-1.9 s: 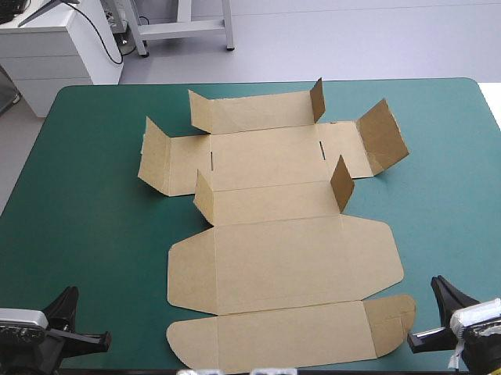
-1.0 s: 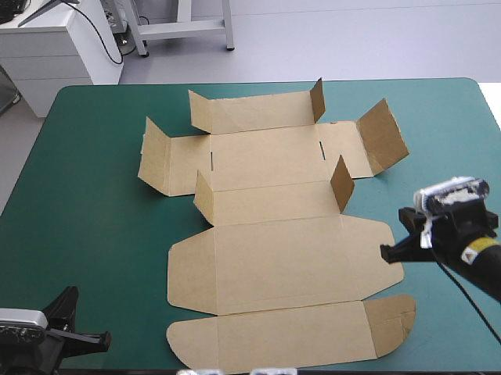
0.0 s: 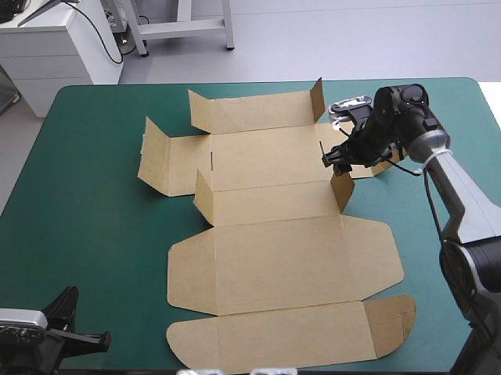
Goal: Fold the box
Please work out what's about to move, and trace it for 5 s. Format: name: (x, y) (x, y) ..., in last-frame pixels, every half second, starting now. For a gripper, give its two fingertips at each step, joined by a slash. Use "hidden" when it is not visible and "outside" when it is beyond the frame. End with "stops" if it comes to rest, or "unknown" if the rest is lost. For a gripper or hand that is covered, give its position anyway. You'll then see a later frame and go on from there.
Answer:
brown cardboard box: (279, 227) (281, 232) (283, 237) (278, 243) (271, 248) (264, 254) stops
left gripper: (0, 288)/(73, 288) (0, 288)/(73, 288) (0, 288)/(73, 288) (0, 288)/(73, 288) (0, 288)/(73, 288) (0, 288)/(73, 288) (0, 278)/(72, 279) (0, 266)/(71, 268) (0, 254)/(71, 256) (31, 227)/(88, 234) (67, 202)/(102, 216)
right gripper: (337, 174)/(362, 169) (332, 175)/(348, 171) (327, 176)/(335, 172) (312, 177)/(317, 173) (295, 180)/(297, 175) (277, 182)/(278, 176) (281, 172)/(285, 162) (291, 160)/(298, 143) (301, 148)/(312, 125) (332, 173)/(355, 154) (361, 212)/(395, 198)

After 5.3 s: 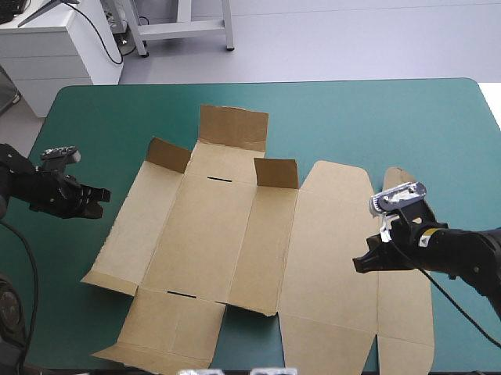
brown cardboard box: (262, 255) (262, 255) (262, 255) (262, 254) (264, 251) (261, 240) (252, 232) (258, 237) (264, 243) stops
left gripper: (85, 193)/(102, 211) (95, 201)/(111, 214) (110, 216)/(130, 213) (124, 224)/(145, 215) (140, 220)/(148, 217) (155, 193)/(161, 194) (178, 160)/(183, 160) (215, 155)/(217, 148) (251, 150)/(252, 137) (253, 152)/(254, 143) (251, 152)/(252, 143)
right gripper: (369, 241)/(407, 227) (371, 250)/(409, 238) (371, 250)/(409, 238) (372, 249)/(411, 237) (375, 246)/(414, 235) (375, 244)/(414, 233) (375, 238)/(413, 227) (375, 220)/(411, 210) (374, 203)/(409, 194) (373, 183)/(408, 174) (381, 126)/(410, 121)

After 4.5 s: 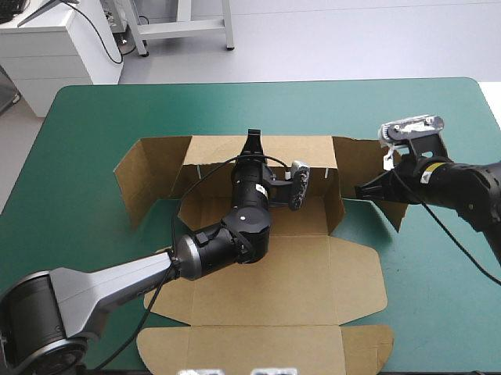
brown cardboard box: (265, 245) (262, 245) (258, 245) (257, 243) (255, 242) (255, 242) (255, 237) (255, 237) (253, 236) (248, 235) (245, 235)
left gripper: (253, 152)/(254, 143) (251, 152)/(252, 143) (252, 148)/(253, 140) (252, 147)/(252, 139) (251, 147)/(252, 138) (251, 147)/(252, 138) (252, 147)/(253, 138) (252, 147)/(253, 138) (249, 145)/(250, 137) (244, 141)/(245, 132) (241, 139)/(241, 130)
right gripper: (373, 182)/(408, 173) (381, 124)/(410, 119) (372, 124)/(384, 123) (369, 116)/(377, 115) (367, 106)/(374, 105) (349, 121)/(355, 120) (352, 143)/(358, 142) (356, 154)/(362, 152) (355, 162)/(360, 161) (349, 170)/(355, 169) (341, 180)/(345, 178)

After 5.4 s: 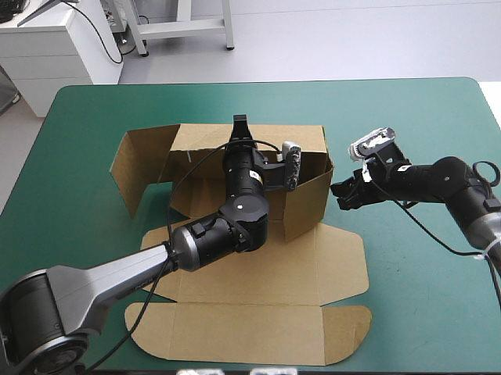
brown cardboard box: (243, 235) (245, 235) (243, 235) (246, 232) (248, 234) (250, 234) (250, 234) (251, 235) (252, 235) (253, 235) (257, 232)
left gripper: (240, 139)/(240, 130) (241, 141)/(241, 131) (241, 141)/(241, 131) (242, 140)/(242, 130) (246, 142)/(247, 133) (245, 144)/(246, 134) (245, 145)/(246, 135) (244, 145)/(245, 135) (244, 145)/(245, 135) (244, 145)/(245, 135) (246, 153)/(246, 136)
right gripper: (332, 190)/(334, 187) (314, 203)/(318, 199) (298, 199)/(301, 195) (294, 191)/(298, 188) (295, 190)/(299, 187) (296, 188)/(299, 185) (298, 184)/(302, 181) (299, 181)/(304, 178) (297, 184)/(302, 181) (290, 174)/(314, 165) (294, 165)/(315, 157)

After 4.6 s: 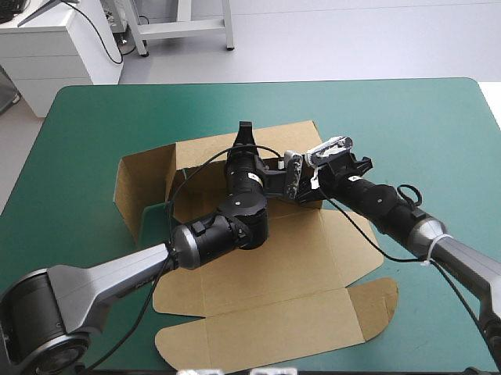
brown cardboard box: (253, 235) (257, 231) (262, 227) (264, 216) (264, 216) (263, 219) (276, 225) (275, 244) (276, 246) (273, 242) (272, 240)
left gripper: (244, 145)/(245, 135) (246, 154)/(247, 136) (250, 165)/(250, 138) (253, 183)/(258, 158) (172, 135)/(188, 150) (107, 132)/(116, 140) (82, 144)/(88, 151) stops
right gripper: (289, 173)/(316, 162) (294, 164)/(315, 157) (300, 156)/(314, 152) (313, 148)/(319, 146) (313, 148)/(319, 146) (313, 150)/(318, 147) (332, 151)/(338, 149) (340, 166)/(346, 165) (340, 167)/(346, 166) (335, 170)/(342, 170) (331, 173)/(354, 174)

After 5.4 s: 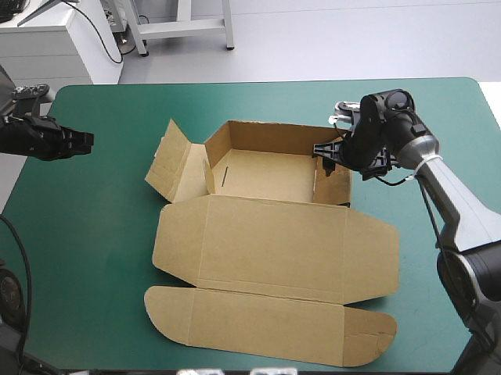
brown cardboard box: (272, 239) (272, 239) (284, 229) (296, 220) (300, 214) (280, 207) (287, 186) (301, 180) (308, 181) stops
left gripper: (84, 145)/(90, 151) (86, 143)/(92, 149) (86, 143)/(92, 149) (86, 143)/(92, 149) (89, 140)/(95, 147) (115, 130)/(116, 136) (177, 134)/(179, 140) (204, 124)/(205, 129) (208, 118)/(209, 123) (210, 116)/(211, 121) (211, 114)/(211, 119)
right gripper: (327, 174)/(366, 177) (326, 182)/(362, 184) (344, 162)/(365, 163) (361, 142)/(369, 141) (376, 131)/(383, 129) (369, 122)/(377, 120) (356, 109)/(364, 107) (360, 109)/(367, 108) (362, 111)/(369, 109) stops

